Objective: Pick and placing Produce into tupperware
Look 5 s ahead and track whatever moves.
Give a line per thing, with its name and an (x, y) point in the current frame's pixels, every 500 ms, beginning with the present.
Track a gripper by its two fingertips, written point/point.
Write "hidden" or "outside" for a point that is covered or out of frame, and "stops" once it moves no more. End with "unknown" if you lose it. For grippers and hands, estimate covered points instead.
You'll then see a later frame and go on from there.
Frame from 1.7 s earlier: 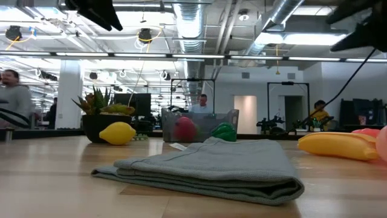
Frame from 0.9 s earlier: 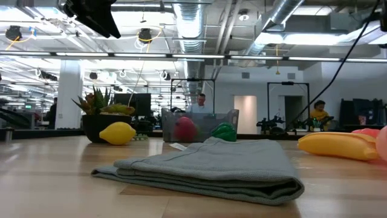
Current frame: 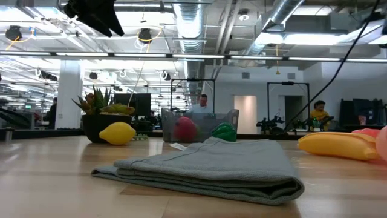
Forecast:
robot's right gripper: outside outside/(383, 116) outside/(373, 125) (380, 128)/(366, 127) (377, 136)/(364, 137) (370, 139)/(357, 138) (368, 141)/(356, 140) (371, 142)/(358, 141) (377, 143)/(363, 143) (380, 144)/(365, 144) (372, 143)/(358, 142)

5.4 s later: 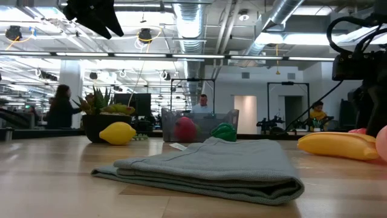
red toy tomato: (366, 140) (365, 140) (364, 140) (364, 138) (363, 129) (353, 107) (330, 78) (304, 55) (285, 43) (268, 48) (252, 53)
robot's right gripper: (368, 143)/(355, 141) (366, 143)/(354, 143) (364, 155)/(354, 152) (366, 153)/(355, 152) (363, 139)/(354, 142) (349, 113)/(343, 123) (321, 74)/(317, 92) (295, 50)/(293, 71) (276, 32)/(275, 55) (265, 30)/(266, 52) (244, 40)/(246, 60)

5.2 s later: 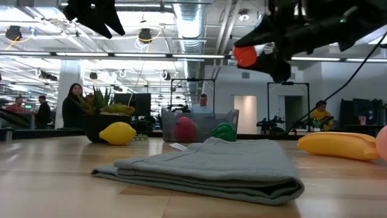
red toy tomato: (245, 54) (223, 67) (211, 85) (206, 102) (206, 108) (210, 115) (220, 122) (229, 129) stops
robot's left gripper: (112, 38)/(123, 34) (112, 38)/(123, 34) (113, 36)/(124, 33) (112, 36)/(124, 33) (112, 36)/(123, 34) (112, 36)/(123, 34) (112, 36)/(123, 34) (112, 36)/(123, 34) (107, 36)/(117, 31) (99, 25)/(105, 14) (87, 41)/(94, 25)
robot's right gripper: (235, 46)/(238, 66) (210, 58)/(215, 74) (202, 82)/(210, 94) (195, 98)/(205, 109) (198, 112)/(209, 119) (198, 111)/(209, 119) (195, 108)/(207, 118) (187, 92)/(197, 102) (191, 63)/(199, 74) (214, 32)/(216, 45) (233, 2)/(231, 19)

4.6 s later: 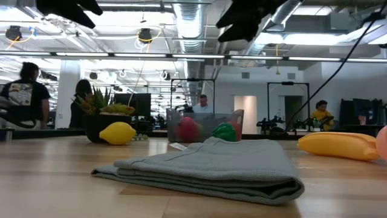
robot's left gripper: (95, 27)/(101, 15) (87, 47)/(93, 31) (76, 84)/(82, 76) (73, 105)/(84, 102) (75, 113)/(89, 111) (81, 124)/(95, 122) (93, 128)/(106, 130) (100, 130)/(115, 131) (106, 130)/(121, 131) (114, 130)/(128, 131) (119, 133)/(133, 134)
robot's right gripper: (219, 27)/(220, 40) outside/(234, 12) outside outside outside outside outside stops

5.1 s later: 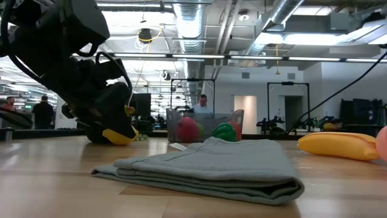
yellow lemon: (120, 134) (121, 134) (122, 134) (126, 131) (143, 118) (157, 109) (170, 103) (184, 97) (189, 91) (191, 88) (192, 88)
robot's left gripper: (119, 134)/(133, 136) (121, 136)/(134, 137) (122, 136)/(132, 137) (126, 137)/(136, 136) (145, 121)/(154, 120) (164, 106)/(173, 105) (183, 96)/(192, 95) (188, 98)/(196, 97) (192, 91)/(200, 90) stops

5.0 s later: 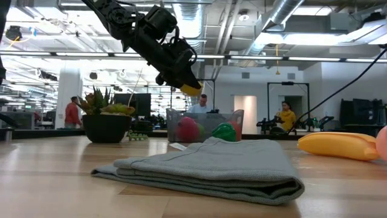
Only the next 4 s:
yellow lemon: (192, 88) (211, 104) (210, 114) (208, 126) (207, 131) stops
robot's left gripper: (193, 89)/(199, 87) (215, 107)/(221, 105) (210, 116)/(217, 115) (210, 117)/(217, 115) (221, 104)/(226, 100) (208, 71)/(211, 63) (177, 56)/(179, 46) (151, 23)/(153, 10) (136, 25)/(137, 11)
robot's right gripper: outside outside outside outside outside outside outside/(303, 0) (300, 22)/(303, 42) (323, 30)/(325, 58)

